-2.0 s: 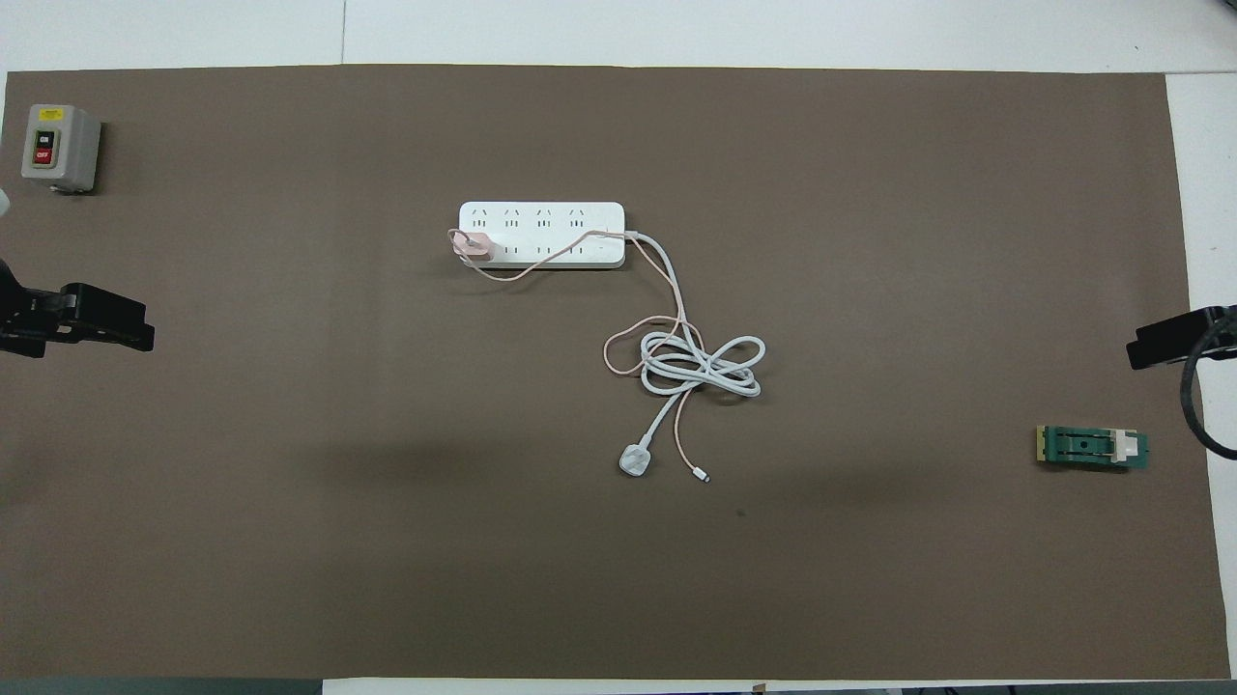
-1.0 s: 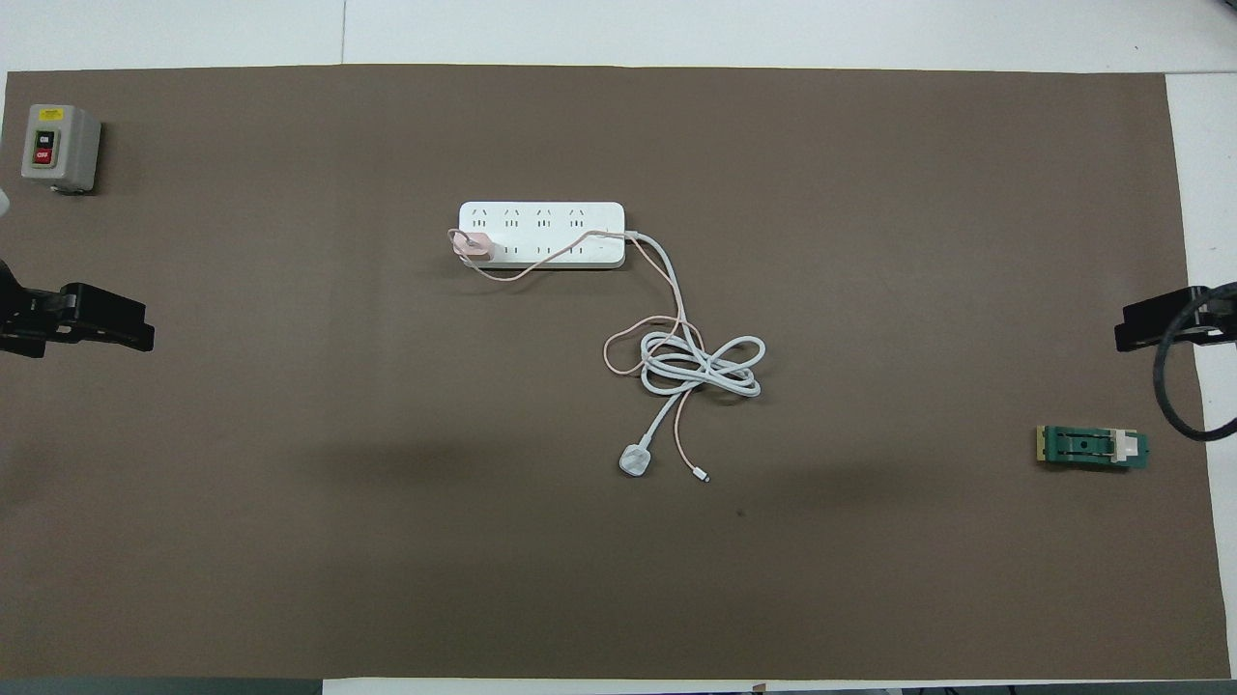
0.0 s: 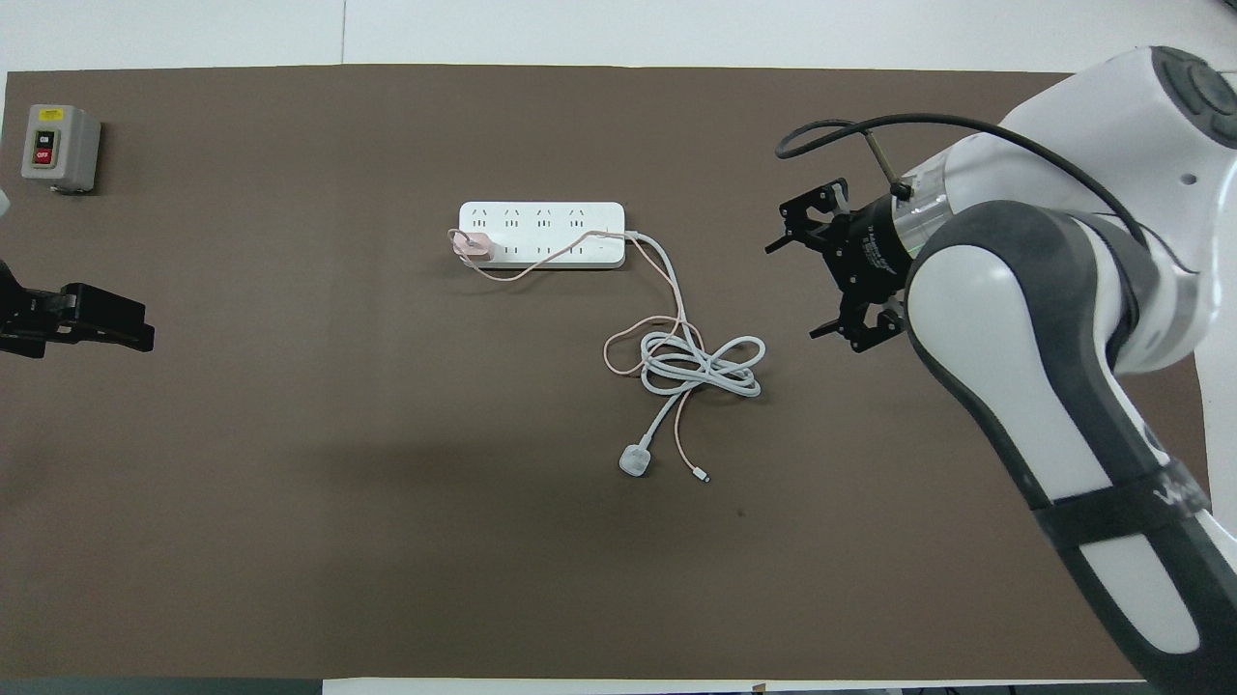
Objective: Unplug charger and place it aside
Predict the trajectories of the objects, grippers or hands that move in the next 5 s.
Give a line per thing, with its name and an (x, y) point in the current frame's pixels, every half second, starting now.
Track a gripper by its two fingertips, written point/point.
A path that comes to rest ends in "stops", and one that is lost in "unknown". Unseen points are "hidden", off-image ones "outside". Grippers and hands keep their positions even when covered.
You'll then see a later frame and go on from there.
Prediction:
robot's left gripper: (141, 338)/(38, 346) (143, 349)/(38, 374) (214, 267)/(143, 343) (373, 203)/(354, 277) (450, 190)/(444, 258) (461, 190)/(457, 258) (461, 196)/(459, 263) (466, 208)/(464, 268) (477, 230)/(475, 271) (477, 233)/(476, 258) (477, 233)/(475, 258)
robot's right gripper: (813, 326)/(772, 250) (673, 293)/(664, 219) (626, 282)/(628, 214) (596, 285)/(594, 221) (593, 276)/(588, 212) (590, 268)/(584, 204) stops

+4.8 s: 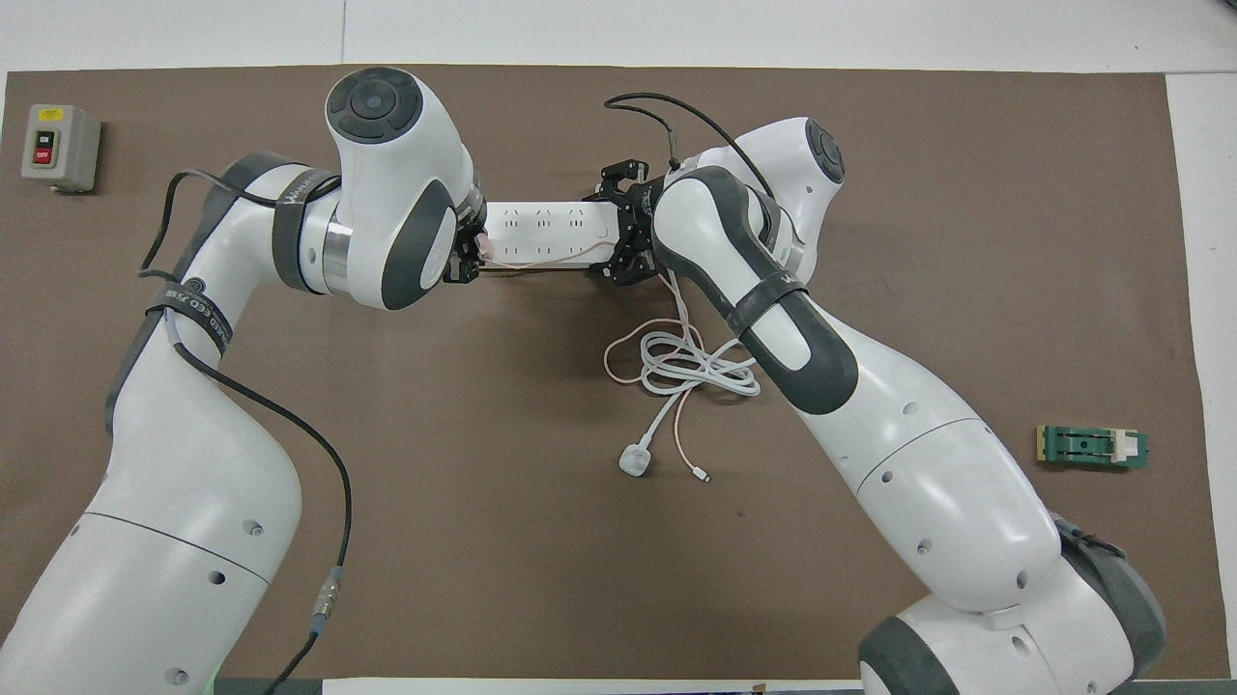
pink charger with cable: (474, 245) (464, 251) (439, 260) (321, 272) (224, 321) (193, 388) (200, 430) (202, 451) stops
robot's left gripper: (477, 233)/(476, 258) (464, 239)/(460, 265) (441, 251)/(431, 277) (331, 260)/(309, 281) (227, 316)/(198, 326) (183, 394)/(159, 400) (207, 434)/(185, 439) (181, 437)/(123, 445) (114, 383)/(42, 399) (94, 346)/(3, 370) (89, 351)/outside
robot's right gripper: (594, 266)/(587, 206) (594, 266)/(587, 206) (594, 266)/(587, 206) (598, 259)/(589, 193) (647, 238)/(633, 165) (754, 223)/(731, 137) (875, 225)/(829, 139) (1001, 225)/(918, 177) (1129, 215)/(1026, 211) (1227, 254)/(1116, 258) outside/(1136, 312)

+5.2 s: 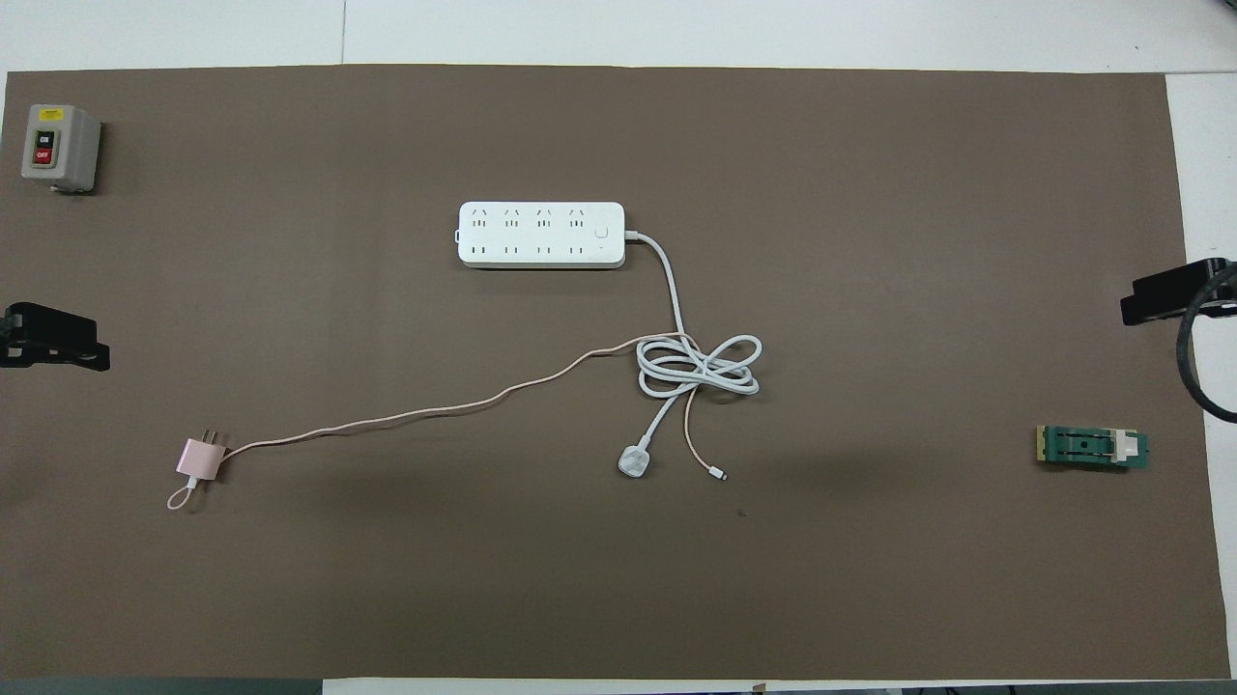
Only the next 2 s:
robot's left gripper: (96, 358)/outside (129, 348)/(24, 363) (137, 349)/(32, 360) (151, 349)/(47, 351) (152, 350)/(49, 349)

